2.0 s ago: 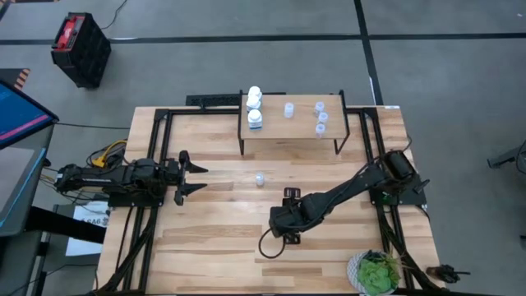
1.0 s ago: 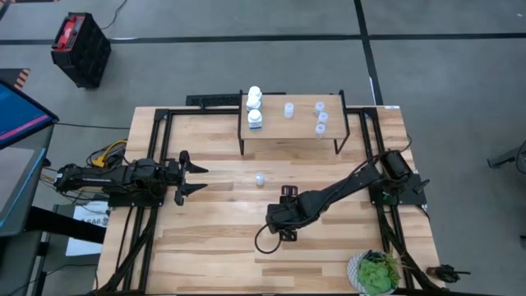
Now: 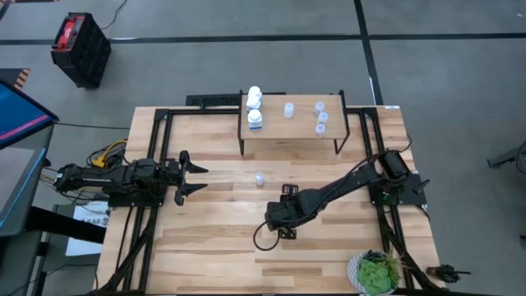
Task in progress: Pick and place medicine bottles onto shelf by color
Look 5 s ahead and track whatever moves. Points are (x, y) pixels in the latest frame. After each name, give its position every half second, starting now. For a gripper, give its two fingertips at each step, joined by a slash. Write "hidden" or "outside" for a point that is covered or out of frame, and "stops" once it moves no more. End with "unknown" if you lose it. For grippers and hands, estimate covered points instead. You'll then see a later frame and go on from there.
robot's right gripper: (281, 218)/(282, 205) (280, 201)/(280, 194) (280, 159)/(282, 151) (285, 125)/(288, 119) (285, 125)/(288, 118) (282, 124)/(286, 115) (283, 125)/(288, 114) (279, 123)/(284, 112) (265, 165)/(264, 152) (255, 182)/(256, 170) (255, 184)/(257, 172)

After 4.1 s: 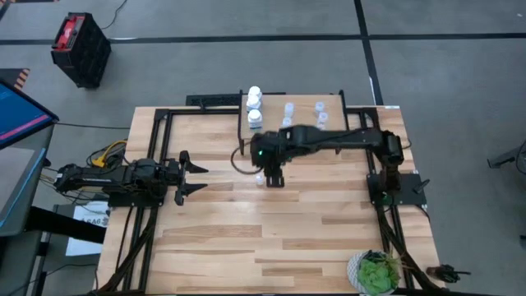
small white medicine bottle: (260, 179) hidden hidden hidden hidden hidden hidden hidden hidden (284, 103) hidden
robot's right gripper: (264, 172)/(264, 159) (254, 182)/(255, 170) (256, 184)/(258, 172) (257, 185)/(259, 172) (255, 184)/(257, 172) (255, 186)/(257, 174) (257, 184)/(259, 173) (256, 179)/(257, 172) (263, 153)/(265, 145) (282, 100)/(287, 93) (278, 88)/(282, 82)

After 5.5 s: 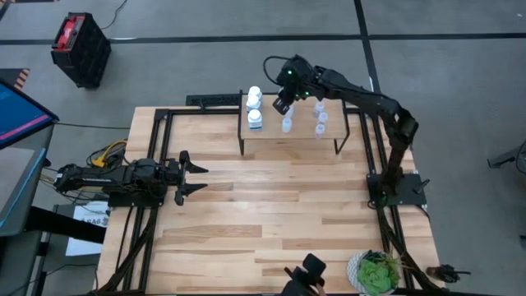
robot's right gripper: (278, 95)/(283, 90) (279, 100)/(283, 94) (280, 103)/(284, 97) (279, 105)/(285, 97) (278, 104)/(285, 95) (279, 97)/(286, 87) (303, 144)/(305, 130) (318, 185)/(315, 171) (310, 163)/(314, 152) (309, 148)/(316, 139) (313, 141)/(320, 132)

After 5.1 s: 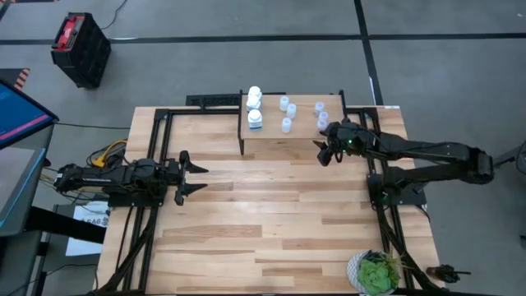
robot's right gripper: (312, 141)/(319, 132) (312, 159)/(315, 148) (321, 184)/(320, 170) (317, 179)/(317, 166) (325, 178)/(324, 166) (330, 183)/(328, 171) (328, 175)/(328, 163) stops

